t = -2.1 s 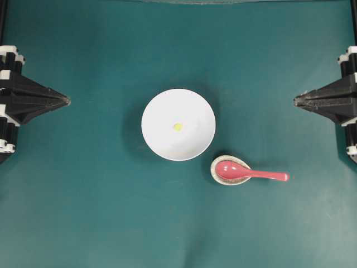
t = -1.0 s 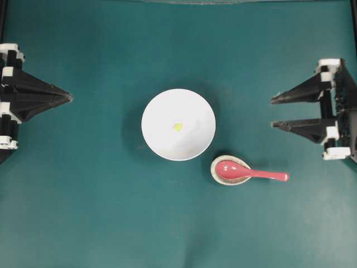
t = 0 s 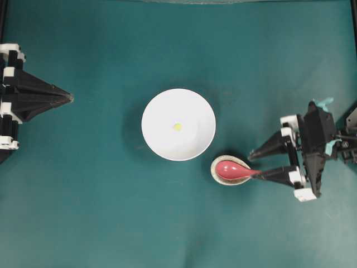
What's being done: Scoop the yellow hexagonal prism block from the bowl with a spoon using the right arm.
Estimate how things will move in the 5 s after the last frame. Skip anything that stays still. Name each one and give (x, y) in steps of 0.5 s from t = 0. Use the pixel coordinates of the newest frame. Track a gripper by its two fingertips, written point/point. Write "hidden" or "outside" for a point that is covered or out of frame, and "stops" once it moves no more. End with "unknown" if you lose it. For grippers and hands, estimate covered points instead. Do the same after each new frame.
red spoon: (248, 173) (248, 173) (248, 173) (248, 173) (248, 173) (248, 173) (248, 173) (247, 172) (244, 162) (229, 139) (213, 124)
robot's right gripper: (257, 183)/(252, 151) (258, 185)/(255, 155) (255, 184)/(255, 155) (257, 186)/(258, 156) (257, 184)/(259, 156) (258, 184)/(259, 156) (257, 183)/(258, 159) (257, 182)/(258, 162) (256, 176)/(257, 155) (237, 150)/(239, 129) (223, 133)/(226, 114)

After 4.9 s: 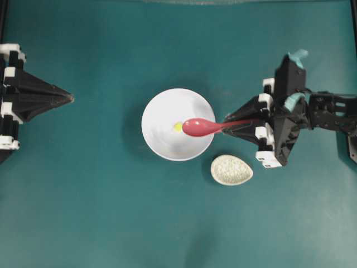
red spoon: (215, 126) (206, 119) (195, 124) (200, 125) (204, 127) (199, 125) (194, 124) (190, 121) (188, 118) (185, 116) (183, 114)
yellow hexagonal block: (178, 127) (178, 127) hidden hidden (178, 127) (174, 124) (170, 122) (166, 119) (163, 115) (160, 113) (160, 111)
robot's right gripper: (225, 135)/(228, 116) (219, 129)/(222, 111) (209, 131)/(214, 115) (210, 134)/(215, 118) (209, 133)/(215, 117) (204, 134)/(210, 119) (196, 129)/(202, 113) (195, 126)/(202, 110) (193, 123)/(200, 108) (191, 121)/(197, 105) (187, 122)/(193, 106)

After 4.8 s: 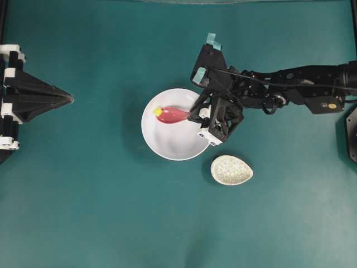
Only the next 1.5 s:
yellow hexagonal block: (158, 112) (161, 110) (165, 109) (168, 108)
robot's right gripper: (188, 121)/(194, 105) (188, 124)/(194, 107) (193, 123)/(198, 106) (199, 115)/(203, 96)

